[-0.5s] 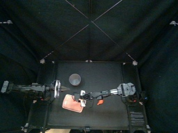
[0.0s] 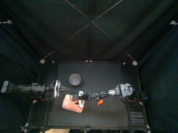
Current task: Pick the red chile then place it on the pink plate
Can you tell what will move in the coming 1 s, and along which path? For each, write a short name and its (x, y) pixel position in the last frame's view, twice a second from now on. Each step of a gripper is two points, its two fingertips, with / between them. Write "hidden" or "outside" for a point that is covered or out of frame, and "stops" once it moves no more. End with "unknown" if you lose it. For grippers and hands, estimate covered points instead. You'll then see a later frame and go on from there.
right gripper: (75, 97)/(75, 103) (81, 93)/(79, 99) (96, 86)/(96, 91)

